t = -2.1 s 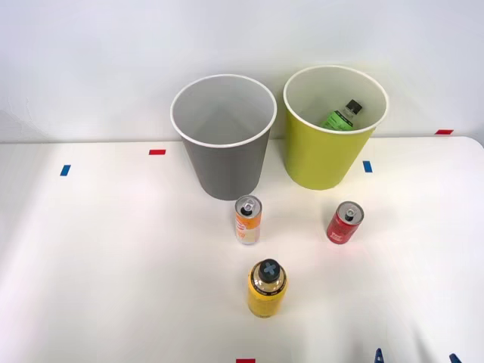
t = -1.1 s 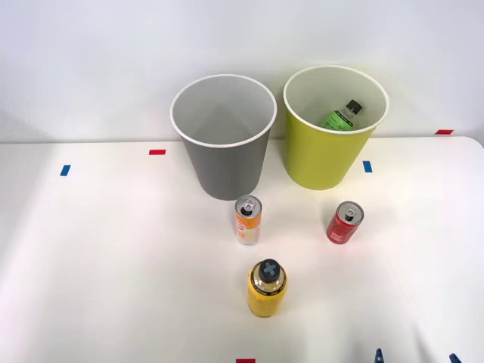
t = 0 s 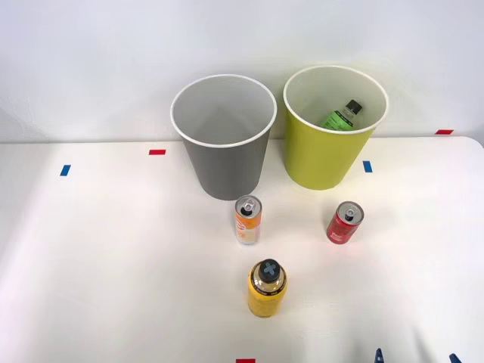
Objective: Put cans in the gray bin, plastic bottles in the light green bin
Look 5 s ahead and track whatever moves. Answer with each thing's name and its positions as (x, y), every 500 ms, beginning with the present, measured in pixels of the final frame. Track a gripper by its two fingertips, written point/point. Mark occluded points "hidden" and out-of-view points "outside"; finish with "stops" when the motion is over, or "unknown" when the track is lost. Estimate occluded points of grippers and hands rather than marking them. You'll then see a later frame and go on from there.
robot's right gripper: (382, 354)/(450, 359) (382, 354)/(450, 359) (382, 354)/(450, 359) (382, 354)/(450, 359) (382, 354)/(450, 359) (376, 347)/(442, 351) (373, 331)/(436, 336) (358, 302)/(417, 304) (342, 268)/(395, 270) (334, 250)/(385, 252) (328, 235)/(377, 237)

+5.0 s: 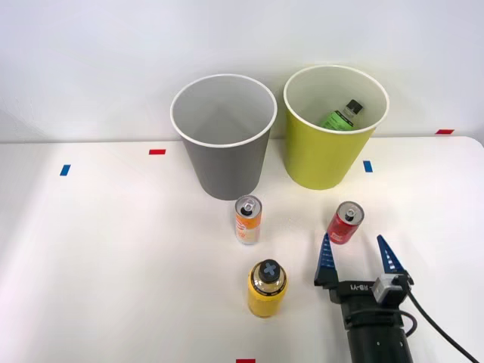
red soda can: (345, 223) (345, 223) (345, 223) (345, 221) (344, 219) (346, 216) (357, 205) (365, 192) (341, 153) (316, 115) (280, 82)
robot's right gripper: (328, 235)/(377, 237) (322, 216)/(369, 217) (317, 204)/(363, 205) (323, 203)/(356, 204) (337, 204)/(338, 204) (343, 203)/(344, 203) (354, 189)/(355, 189) (363, 171)/(364, 170) (373, 140)/(375, 139) (324, 87)/(325, 87) (266, 62)/(267, 62)

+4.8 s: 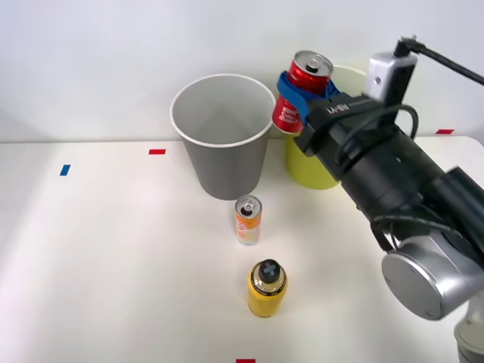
red soda can: (302, 92) (249, 69) (219, 57) (213, 67) hidden hidden hidden hidden hidden hidden hidden
robot's right gripper: (287, 67)/(289, 67) (234, 45)/(235, 45) (209, 39)/(210, 39) (193, 48)/(218, 42) (181, 47)/(232, 33) (222, 77)/(271, 62) (270, 117)/(320, 100) (336, 175)/(389, 161) (370, 218)/(424, 215) (377, 245)/(433, 245) (369, 266)/(424, 267)

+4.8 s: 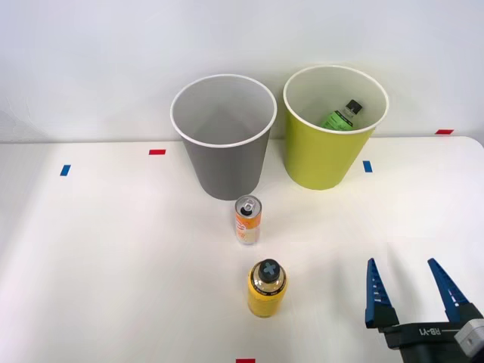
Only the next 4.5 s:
robot's right gripper: (375, 262)/(430, 262) (365, 271)/(422, 271) (370, 295)/(425, 294) (368, 318)/(430, 316) (363, 335)/(426, 334) (365, 350)/(428, 350) stops

